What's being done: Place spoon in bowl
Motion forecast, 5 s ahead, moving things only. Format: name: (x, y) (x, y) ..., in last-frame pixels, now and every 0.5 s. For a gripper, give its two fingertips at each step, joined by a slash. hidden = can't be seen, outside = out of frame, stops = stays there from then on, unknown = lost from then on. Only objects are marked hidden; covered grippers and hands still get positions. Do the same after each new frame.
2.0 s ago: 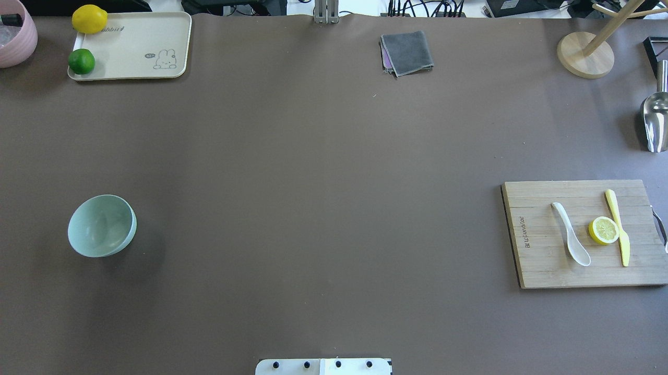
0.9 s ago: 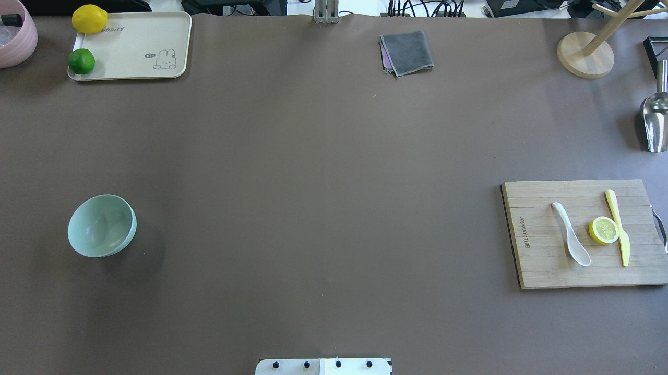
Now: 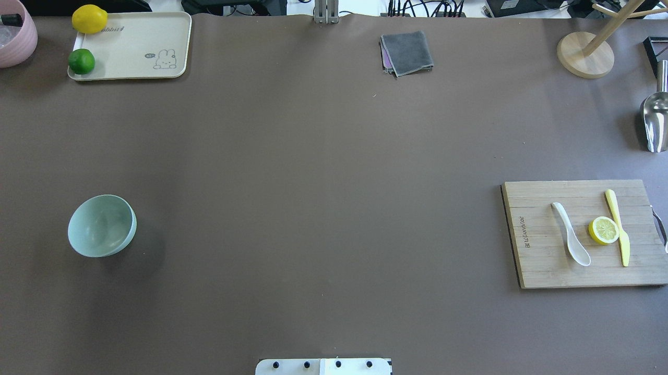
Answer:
light green bowl: (102, 226) (102, 226) (102, 226) (102, 226) (102, 226) (102, 226) (102, 226) (102, 226) (102, 227) (103, 230) (136, 206)
robot's left gripper: outside outside outside outside outside outside/(19, 141) (42, 176)/(75, 177) (63, 205)/(95, 209) (64, 224)/(94, 228) (81, 230)/(85, 231) (102, 216)/(104, 216)
robot's right gripper: outside outside outside outside outside outside outside outside outside outside (661, 135)/outside

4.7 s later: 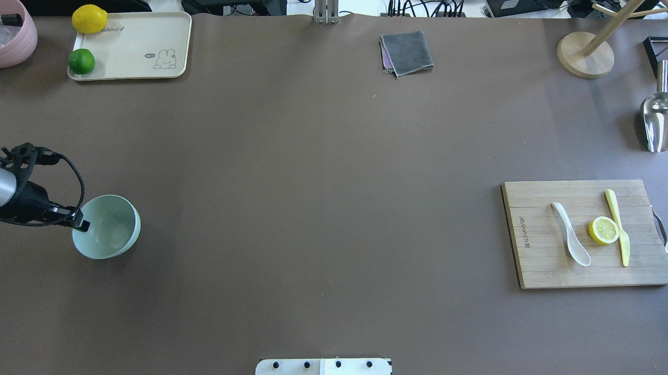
light green bowl: (106, 227) (161, 187) (220, 164) (285, 168) (296, 172) (308, 177) (315, 180) stops
robot's left gripper: (87, 227)/(88, 227) (125, 202)/(127, 201) (197, 167)/(198, 167) (263, 179)/(265, 178) (287, 186)/(289, 186) (291, 191)/(293, 191) (277, 187)/(308, 180) (266, 175)/(303, 169) (263, 168)/(301, 165) stops
robot's right gripper: outside (622, 141)/(662, 145) (571, 165)/(610, 167) (554, 181)/(592, 182) (548, 184)/(586, 183) (535, 189)/(573, 190) (538, 195)/(577, 195) (547, 202)/(586, 201) (547, 209)/(585, 206) (549, 219)/(578, 216) (551, 223)/(577, 219)

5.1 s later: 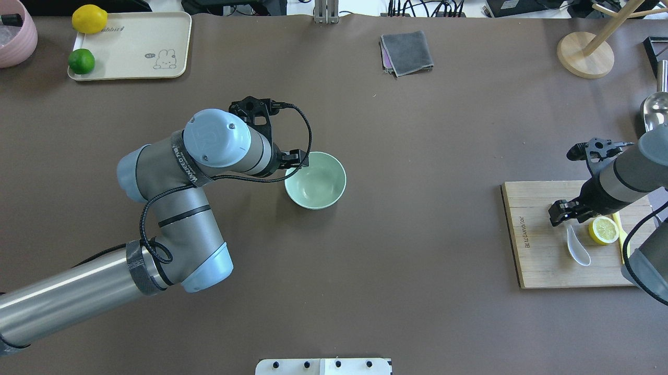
white ceramic spoon: (573, 236) (574, 236) (562, 227) (512, 193) (460, 165) (406, 158) (351, 151) (329, 159) (316, 173) stops
robot's left gripper: (262, 167)/(299, 165) (261, 167)/(299, 165) (261, 164)/(299, 161) (229, 133)/(268, 134) (164, 113)/(205, 120) (124, 110)/(167, 117) (116, 107)/(159, 114) (115, 108)/(158, 115) (113, 109)/(156, 116) (108, 112)/(151, 119) (102, 115)/(145, 122)
robot's right gripper: (552, 223)/(576, 220) (558, 222)/(565, 221) (550, 209)/(557, 208) (512, 168)/(520, 167) (448, 142)/(455, 142) (368, 126)/(376, 126) (336, 128)/(344, 129) (317, 143)/(324, 143) (310, 153)/(318, 153) (309, 154)/(316, 154) (299, 149)/(327, 149)

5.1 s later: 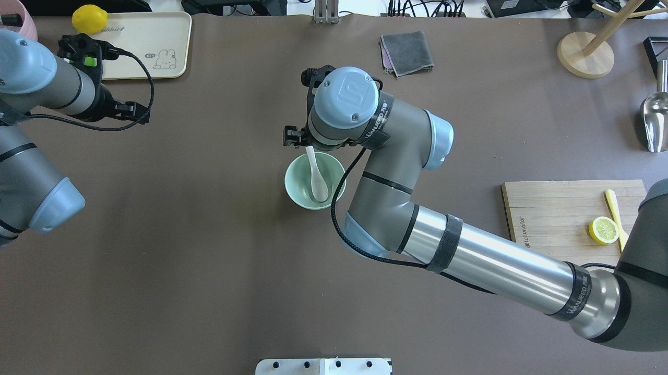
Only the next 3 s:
robot's left gripper: (98, 112)/(141, 118) (16, 90)/(61, 101) outside outside outside outside outside
robot's right gripper: (301, 144)/(336, 144) (396, 145)/(438, 141) (534, 146)/(579, 139) (641, 132)/outside outside outside outside

